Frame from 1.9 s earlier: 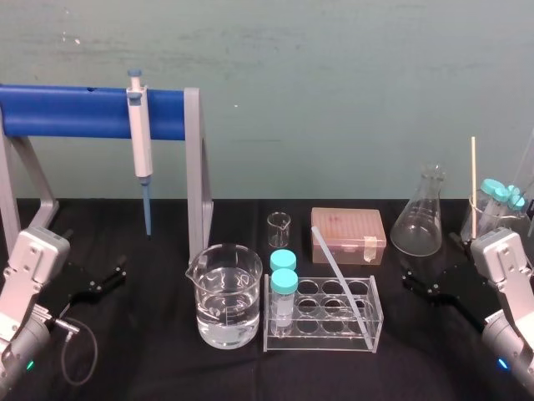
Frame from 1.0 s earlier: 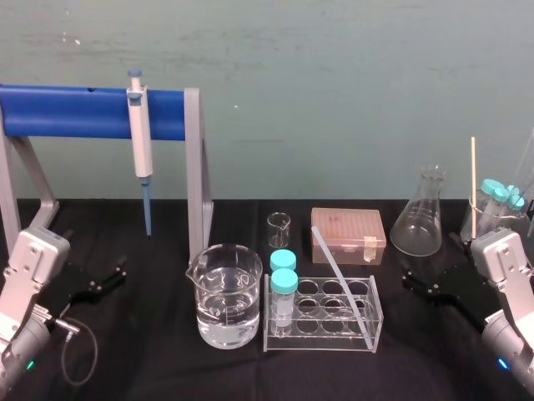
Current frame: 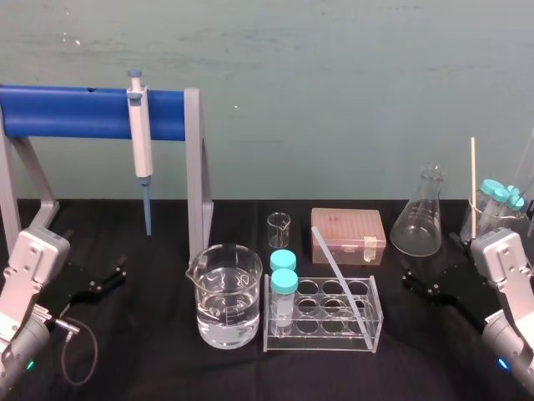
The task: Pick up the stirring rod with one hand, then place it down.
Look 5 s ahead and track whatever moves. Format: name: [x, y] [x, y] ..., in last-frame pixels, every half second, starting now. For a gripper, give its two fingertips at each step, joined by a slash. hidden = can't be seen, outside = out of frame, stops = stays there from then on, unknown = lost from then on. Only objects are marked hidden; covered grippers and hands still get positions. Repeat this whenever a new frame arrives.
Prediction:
robot's right gripper: [400, 258]/[446, 235] [389, 252]/[434, 223] [358, 251]/[402, 212] [331, 254]/[368, 216] [321, 253]/[353, 220] [312, 256]/[340, 226] [305, 270]/[330, 241] [306, 273]/[332, 244] [307, 271]/[330, 245] [312, 264]/[324, 251] [320, 260]/[323, 257]

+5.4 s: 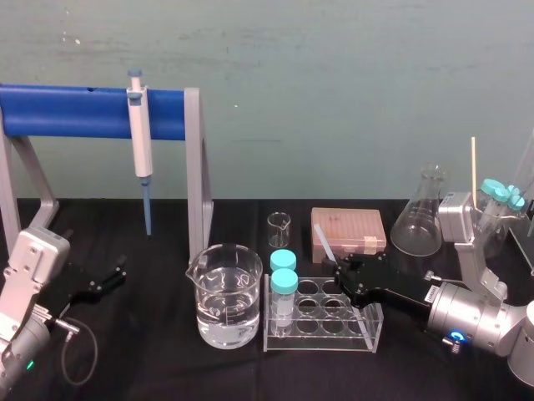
translucent white stirring rod: [345, 285] [357, 254] [377, 221] [389, 209] [389, 213] [388, 213] [388, 213] [388, 213] [388, 213] [388, 213] [382, 216]
robot's right gripper: [320, 260]/[323, 257] [336, 228]/[339, 225] [363, 186]/[367, 183] [376, 178]/[381, 175] [376, 183]/[380, 181] stops

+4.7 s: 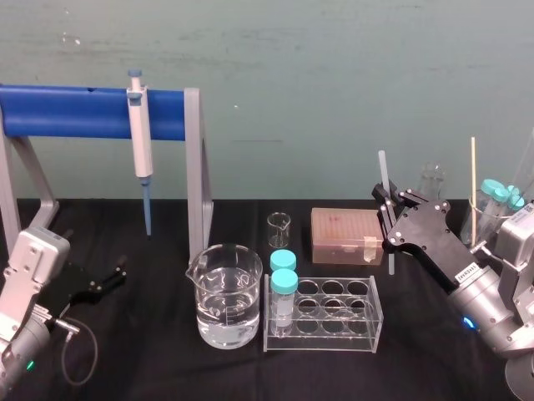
translucent white stirring rod: [388, 213] [378, 218] [362, 227] [355, 234] [351, 243] [349, 254] [348, 265] [346, 272] [346, 272] [345, 285] [345, 285]
robot's right gripper: [375, 183]/[379, 181] [365, 189]/[369, 186] [346, 199]/[351, 196] [337, 206]/[341, 203] [335, 212]/[339, 209] [333, 220]/[337, 217] [329, 234]/[332, 231] [327, 243]/[330, 240] [327, 243]/[330, 240] [318, 245]/[333, 232] [310, 252]/[341, 226]

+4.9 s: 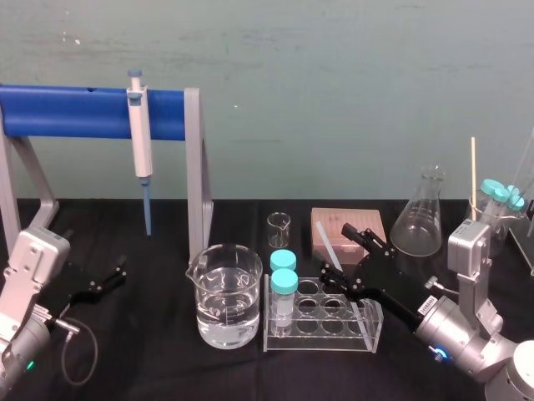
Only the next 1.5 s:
robot's right gripper: [311, 250]/[339, 227] [319, 234]/[357, 207] [377, 205]/[423, 190] [388, 233]/[432, 226]

